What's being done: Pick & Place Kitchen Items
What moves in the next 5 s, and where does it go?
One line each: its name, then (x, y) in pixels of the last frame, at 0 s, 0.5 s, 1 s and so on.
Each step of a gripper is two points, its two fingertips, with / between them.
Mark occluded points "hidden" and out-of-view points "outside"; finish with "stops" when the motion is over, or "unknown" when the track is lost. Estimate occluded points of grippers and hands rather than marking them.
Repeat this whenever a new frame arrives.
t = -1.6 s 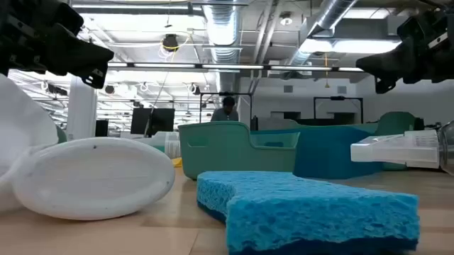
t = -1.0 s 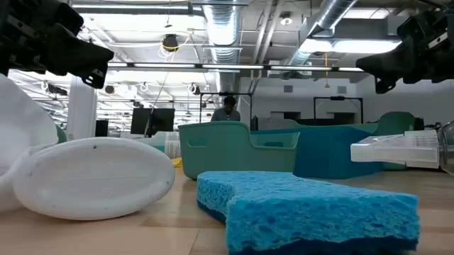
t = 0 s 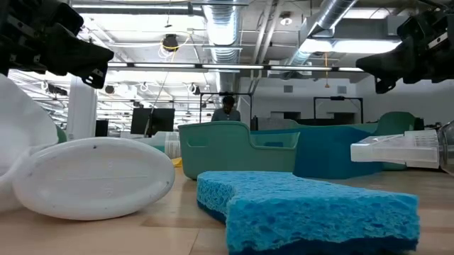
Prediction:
robot's left gripper: (113, 57)/(111, 55) (116, 23)/(114, 21) outside outside outside outside outside outside outside (149, 51)/(163, 29) (114, 79)/(127, 65)
robot's right gripper: (357, 65)/(357, 65) (357, 65)/(357, 65) (357, 65)/(357, 65) (357, 53)/(357, 53) outside outside outside outside outside outside outside

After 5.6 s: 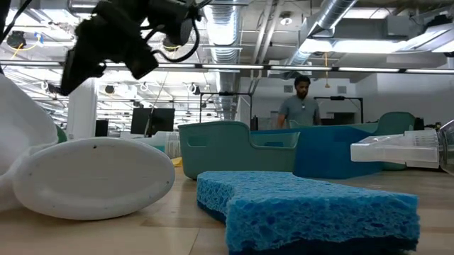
green cloth: (32, 140) (32, 140) (32, 140) (31, 138) (30, 134) (30, 124) (46, 76) (103, 47) (166, 29) (190, 15) (208, 9)
robot's left gripper: (55, 92)/(62, 81) outside (1, 116)/(0, 102) (4, 117)/(3, 105) (6, 113)/(6, 113) outside (37, 41)/(37, 41) (118, 23)/(118, 23) (157, 6)/(157, 6) outside outside

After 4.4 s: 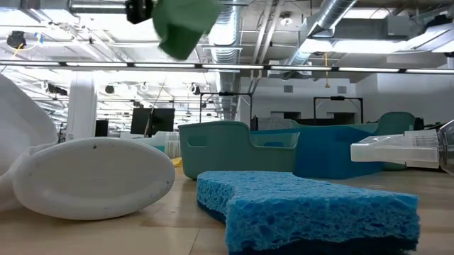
green cloth: (186, 17) (203, 11) (220, 4) (227, 1) (227, 1) (229, 1) (231, 1) (233, 0) stops

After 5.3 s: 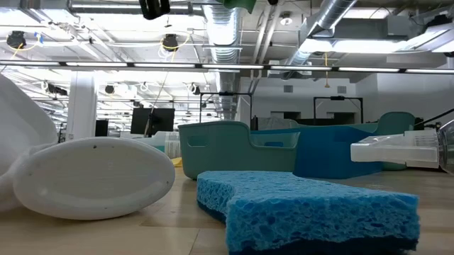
green cloth: (236, 0) (237, 0) (241, 1) (290, 24) (348, 46) (363, 58) (356, 71) (364, 96) (376, 115) hidden hidden
robot's right gripper: outside outside outside (286, 20)/(286, 20) (338, 37)/(338, 37) (350, 52)/(350, 52) (337, 70)/(337, 70) (354, 98)/(354, 98) (369, 125)/(369, 125) (370, 131)/(370, 131) (367, 132)/(371, 132)

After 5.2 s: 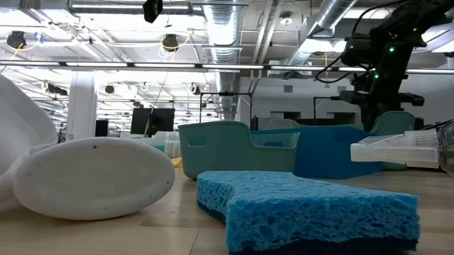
robot's left gripper: outside outside outside outside outside (191, 8)/(191, 8) (183, 48)/(187, 41) (154, 115)/(169, 114) (144, 146)/(159, 149) (129, 164)/(144, 167) (137, 169)/(151, 170)
robot's right gripper: (364, 131)/(372, 131) (358, 110)/(374, 113) (351, 83)/(363, 89) (336, 30)/(334, 45) stops

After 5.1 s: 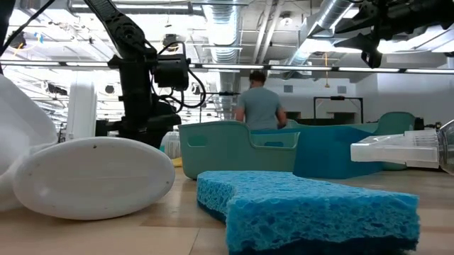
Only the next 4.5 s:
yellow cloth: (169, 162) (168, 157) (169, 148) (195, 112) (206, 101) (227, 70) (238, 51) (242, 42) (245, 28) (231, 19)
robot's left gripper: (139, 169)/(151, 170) (151, 167)/(151, 167) (164, 140)/(164, 140) (189, 98)/(189, 98) (196, 92)/(196, 92) (214, 65)/(214, 65) (225, 41)/(225, 41) (227, 33)/(227, 32) (228, 7)/(228, 7) (216, 1)/(216, 0)
robot's right gripper: (334, 33)/(334, 45) (334, 34)/(333, 46) (333, 34)/(333, 46) (331, 25)/(331, 37) (319, 18)/(318, 31) outside/(286, 12) outside/(245, 4) outside/(220, 18) (223, 0)/(222, 21) (224, 2)/(223, 22)

